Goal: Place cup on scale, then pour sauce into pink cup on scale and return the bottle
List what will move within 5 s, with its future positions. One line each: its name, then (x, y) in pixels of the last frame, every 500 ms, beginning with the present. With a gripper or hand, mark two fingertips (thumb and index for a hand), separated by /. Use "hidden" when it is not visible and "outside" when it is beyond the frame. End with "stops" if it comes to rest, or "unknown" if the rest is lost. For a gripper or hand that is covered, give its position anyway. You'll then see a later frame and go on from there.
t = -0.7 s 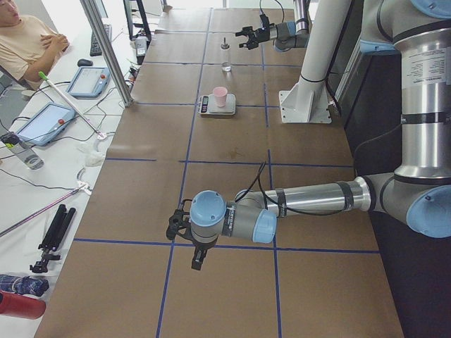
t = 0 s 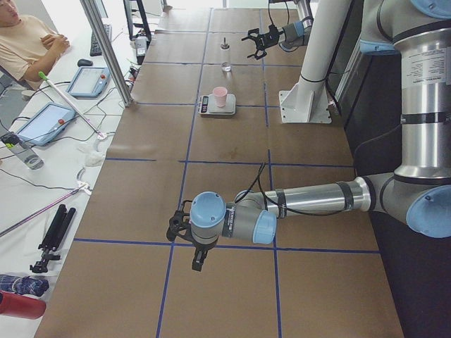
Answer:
human hand on the right: (46, 35)/(41, 39) (51, 34)/(47, 38) (55, 33)/(52, 37) (56, 33)/(54, 37) (56, 33)/(54, 38) (56, 34)/(54, 38) (56, 34)/(54, 38) (56, 34)/(54, 38) (57, 34)/(55, 38) (58, 34)/(55, 38) (62, 34)/(68, 39)
robot's right gripper: (247, 57)/(242, 41) (245, 52)/(239, 35) (238, 45)/(233, 28) (236, 46)/(232, 29) (237, 43)/(232, 27) (237, 35)/(233, 21) (236, 27)/(232, 13) (226, 19)/(225, 3) (207, 7)/outside outside (206, 3)/outside

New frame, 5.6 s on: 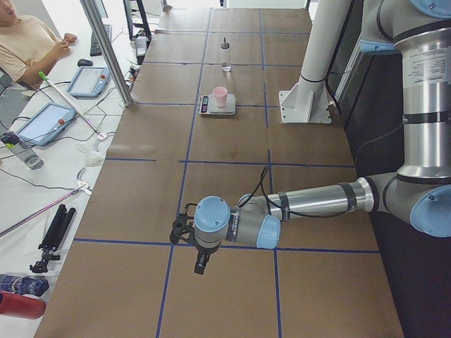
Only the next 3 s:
human hand on the left: (63, 42)/(69, 46) (65, 47)/(70, 51) (64, 50)/(72, 53) (63, 52)/(73, 55) stops
human hand on the right: (69, 37)/(76, 39) (68, 38)/(75, 40) (63, 43)/(71, 45) (59, 48)/(66, 51) (56, 52)/(65, 54) stops

